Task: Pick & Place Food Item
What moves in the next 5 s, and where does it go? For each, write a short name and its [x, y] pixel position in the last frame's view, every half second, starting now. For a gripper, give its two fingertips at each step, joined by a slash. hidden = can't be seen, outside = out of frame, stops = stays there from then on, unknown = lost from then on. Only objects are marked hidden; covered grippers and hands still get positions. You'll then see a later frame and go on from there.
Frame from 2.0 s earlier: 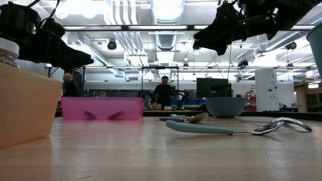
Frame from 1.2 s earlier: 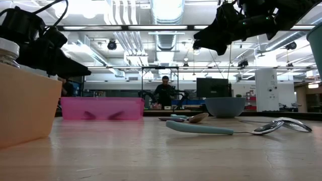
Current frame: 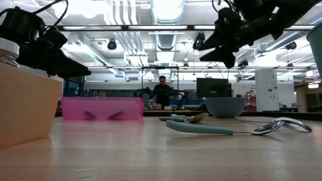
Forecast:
robot's right gripper: [197, 50]/[199, 59] [198, 59]/[205, 70] [199, 76]/[207, 85] [206, 101]/[203, 96] [207, 114]/[203, 107] [206, 124]/[202, 115] [203, 122]/[200, 114] [201, 118]/[201, 117] [200, 115]/[200, 115] [196, 109]/[196, 109] [198, 117]/[198, 117]

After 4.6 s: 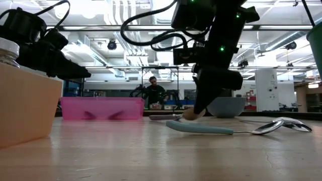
purple-handled spoon: [179, 116] [178, 118] [176, 119] [176, 120] [178, 120] [179, 120] [179, 120] [179, 120] [184, 119] stops
robot's right gripper: [197, 112]/[197, 112] [198, 117]/[198, 117] [196, 117]/[196, 117] [195, 119]/[195, 116] [195, 116]/[194, 113] [185, 91]/[185, 89] [175, 96]/[181, 98] [180, 108]/[186, 109] [176, 119]/[187, 120] [178, 120]/[189, 121] [182, 117]/[193, 118]

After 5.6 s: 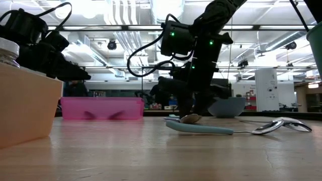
teal-handled spoon: [187, 118] [184, 118] [185, 118] [165, 80] [138, 56] [123, 74] [119, 88] [118, 104] [117, 114] stops
purple-handled spoon: [184, 119] [177, 120] stops
robot's right gripper: [184, 124]/[194, 123] [188, 123]/[189, 123] [189, 120]/[190, 120] [171, 86]/[172, 86] [140, 55]/[141, 55] [121, 71]/[122, 71] [118, 90]/[119, 90] [122, 97]/[123, 97] [121, 97]/[126, 97] [121, 75]/[125, 76] [146, 58]/[151, 59]

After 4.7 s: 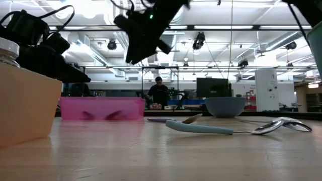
purple-handled spoon: [176, 120] [176, 120] [176, 120] [176, 120] [176, 120] [175, 120] [174, 120] [174, 120] [164, 97] [141, 64] [127, 57]
robot's right gripper: [128, 63]/[132, 64] [160, 70]/[164, 71] [170, 90]/[175, 91] [178, 109]/[182, 109] [178, 119]/[182, 118] [178, 125]/[182, 125] [181, 125]/[181, 125] [180, 124]/[181, 124] [173, 101]/[174, 101] [145, 65]/[146, 65] [130, 58]/[130, 58]

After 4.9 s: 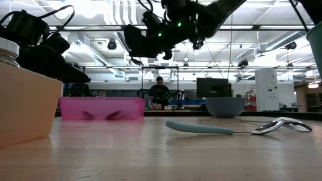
purple-handled spoon: [129, 52] [121, 79] [120, 88] [118, 108] [118, 114] stops
robot's right gripper: [131, 55]/[132, 55] [120, 79]/[121, 79] [121, 94]/[121, 94] [120, 97]/[126, 97] [122, 86]/[128, 87] [138, 53]/[144, 55] [165, 50]/[168, 53] [197, 61]/[195, 67] [221, 73]/[219, 79] [231, 90]/[230, 96] [225, 91]/[227, 97]

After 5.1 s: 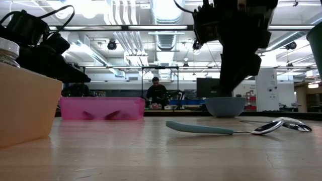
teal-handled spoon: [224, 129] [224, 129] [224, 129] [224, 129] [224, 129] [224, 129] [224, 129] [224, 129] [224, 129] [217, 117] [184, 76]
robot's right gripper: [224, 86]/[225, 93] [204, 51]/[207, 57] [200, 71]/[203, 73] [219, 84]/[220, 86] [249, 113]/[241, 112] [251, 129]/[244, 127] [254, 138]/[247, 136] [246, 139]/[241, 136] [243, 138]/[243, 138] [240, 131]/[240, 131] [206, 88]/[206, 88]

